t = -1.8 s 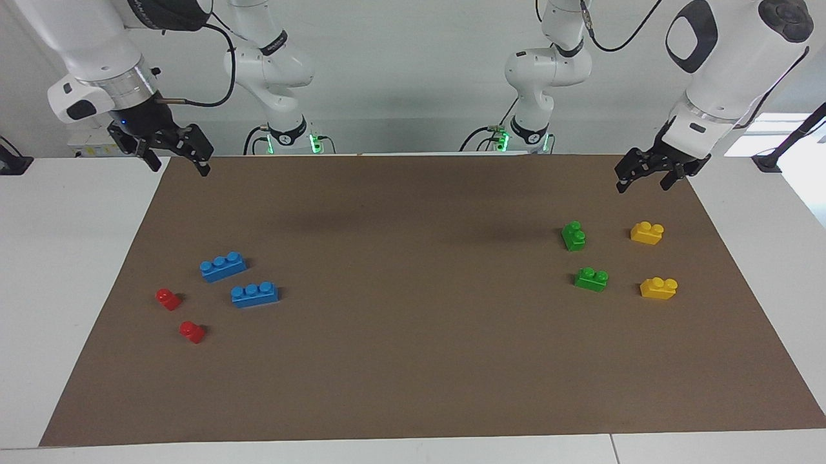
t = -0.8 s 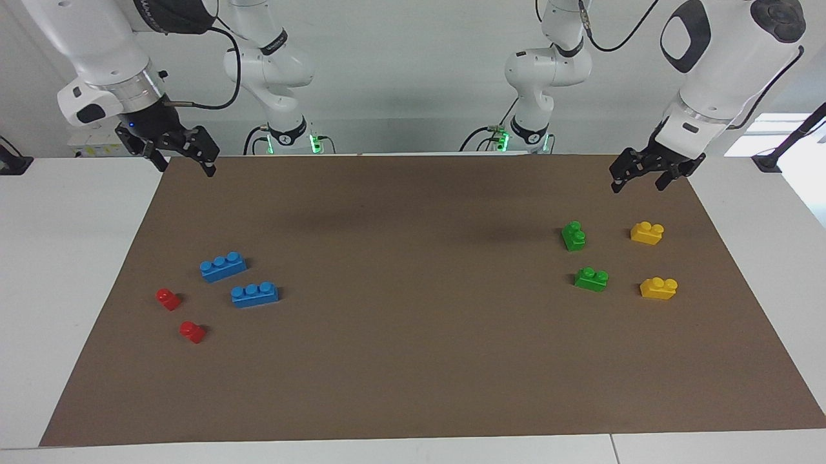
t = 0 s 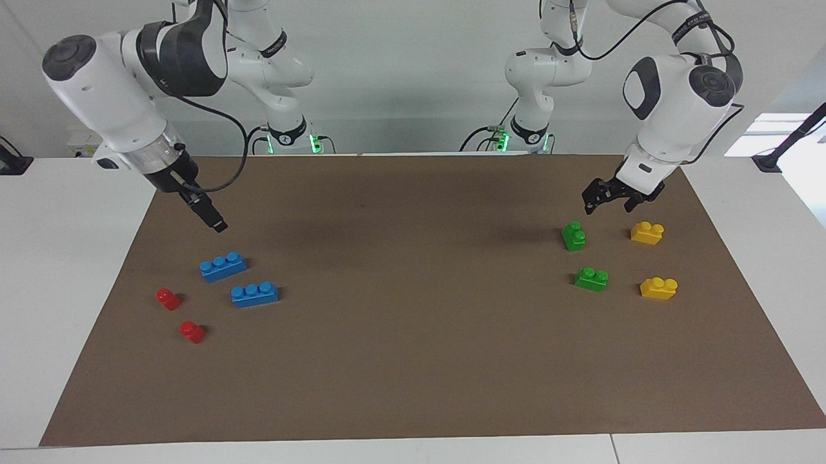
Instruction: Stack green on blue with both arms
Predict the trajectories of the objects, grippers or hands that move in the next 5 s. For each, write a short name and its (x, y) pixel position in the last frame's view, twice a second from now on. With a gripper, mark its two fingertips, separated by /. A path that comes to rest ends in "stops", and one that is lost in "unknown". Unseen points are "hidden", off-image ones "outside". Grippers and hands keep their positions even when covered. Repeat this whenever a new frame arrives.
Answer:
long blue brick: (254, 295) (254, 295) (254, 295) (254, 295) (254, 295) (254, 295) (257, 296) (261, 298) (327, 290) (374, 284) (391, 282)
green brick: (573, 236) (573, 236) (573, 236) (573, 236) (573, 234) (582, 222) (570, 217) (562, 219) (554, 224) (543, 226) (513, 231)
robot's left gripper: (589, 212)/(626, 210) (571, 229)/(604, 226) (562, 235)/(594, 233) (560, 238)/(588, 236) (566, 237)/(577, 234) (575, 225)/(585, 219) (566, 223)/(572, 215) (561, 226)/(563, 216) (553, 233)/(551, 222) (552, 233)/(546, 222) (516, 234)/(509, 224)
robot's right gripper: (204, 206)/(222, 231) (207, 256)/(216, 285) (224, 271)/(231, 300) (233, 276)/(236, 307) (238, 278)/(236, 309) (241, 284)/(238, 313) (248, 298)/(247, 310) (250, 300)/(249, 311) (310, 294)/(310, 307) (365, 284)/(365, 297) (381, 283)/(381, 295)

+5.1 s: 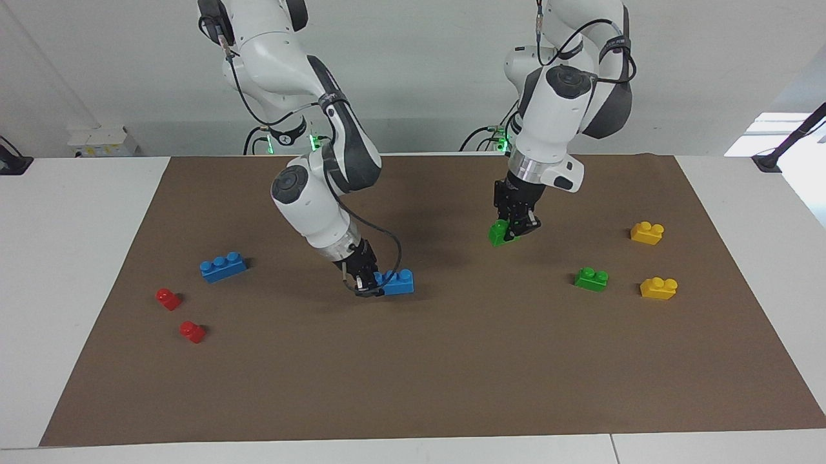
long blue brick: (394, 282) (398, 282) (418, 278) stops
green brick: (503, 233) (472, 244) (459, 252) (451, 258) (436, 265) (432, 267) stops
robot's left gripper: (509, 239)/(501, 229) (477, 251)/(469, 240) (466, 258)/(459, 247) (457, 265)/(451, 254) (441, 274)/(436, 263) (437, 275)/(432, 265) (429, 275)/(424, 264) stops
robot's right gripper: (380, 283)/(381, 295) (386, 283)/(386, 295) (408, 279)/(408, 289) stops

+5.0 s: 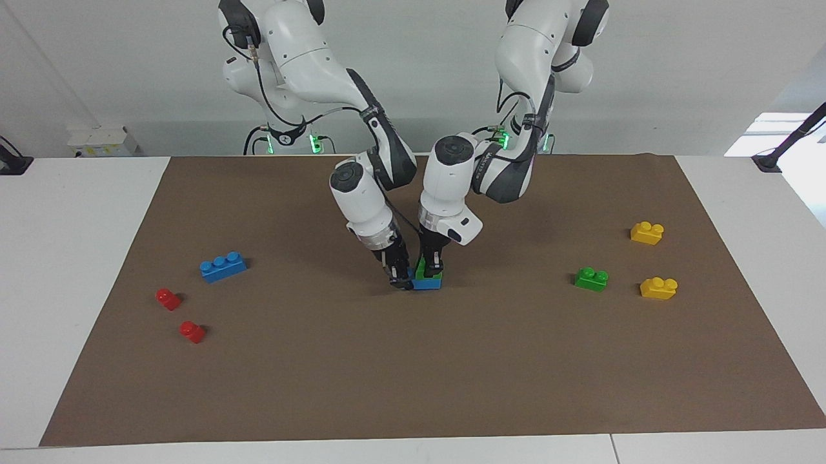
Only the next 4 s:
robot's left gripper: (428, 277)/(426, 267) (445, 287)/(440, 266) (482, 279)/(469, 249) (540, 238)/(531, 206) (607, 213)/(610, 182) (611, 201)/(637, 181) (632, 189)/(669, 178) (619, 188)/(658, 181) (616, 186)/(656, 179)
robot's right gripper: (411, 279)/(411, 290) (405, 275)/(404, 298) (389, 277)/(384, 306) (326, 279)/(323, 311) (233, 256)/(256, 274) (196, 234)/(236, 240) (178, 202)/(222, 203) (175, 157)/(220, 158) (177, 156)/(222, 157)

